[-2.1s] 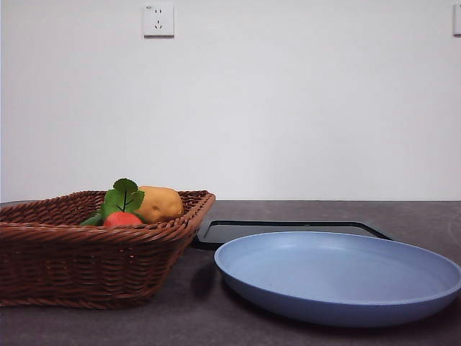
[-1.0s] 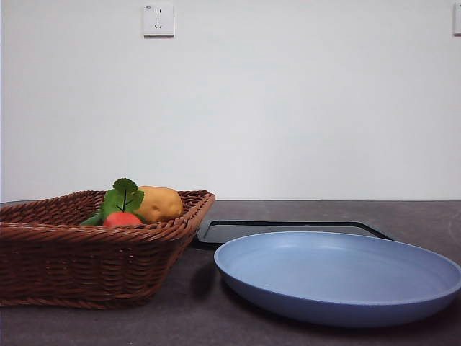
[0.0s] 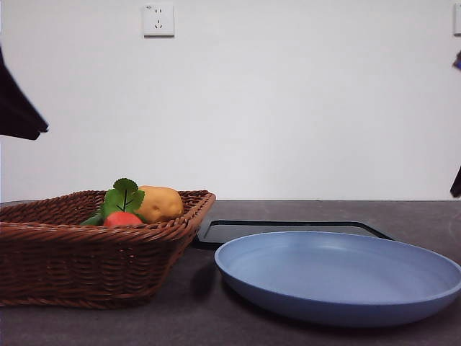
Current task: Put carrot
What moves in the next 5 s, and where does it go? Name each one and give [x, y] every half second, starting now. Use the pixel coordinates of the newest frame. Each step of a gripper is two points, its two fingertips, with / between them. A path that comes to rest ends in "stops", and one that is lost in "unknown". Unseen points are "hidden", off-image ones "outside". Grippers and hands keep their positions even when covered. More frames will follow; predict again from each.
toy carrot with green leaves: [121, 223] [121, 223] [121, 223] [121, 224] [121, 225] [137, 221] [264, 37] [325, 133] [327, 175] [325, 182] [313, 210]
blue plate: [339, 278] [339, 278] [345, 278] [348, 243] [350, 244] [350, 245] [350, 245] [338, 220] [328, 204] [319, 197] [306, 219]
left gripper: [47, 129]/[36, 137] [60, 117]/[37, 139] [78, 113]/[45, 147] [124, 185]/[79, 210] [146, 234]/[99, 241] [144, 233]/[124, 237] [284, 27]/[255, 43] [345, 138]/[308, 141] outside outside outside
right gripper: [453, 195]/[460, 209] [414, 266]/[460, 283] [435, 272]/[447, 286] [438, 239]/[449, 253] [442, 240]/[452, 254] [442, 240]/[452, 254] [441, 240]/[452, 254] [430, 215]/[440, 228] [413, 196]/[423, 206] [396, 187]/[404, 192] [371, 211]/[379, 215]

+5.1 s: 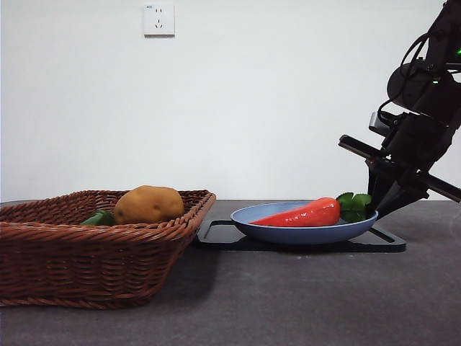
left gripper: outside outside [158, 13]/[114, 2] [91, 45]/[84, 40] outside outside outside outside outside outside outside
right gripper: [368, 216]/[375, 220] [362, 206]/[385, 219] [406, 115]/[410, 117] [423, 67]/[427, 70] outside outside outside outside outside outside outside

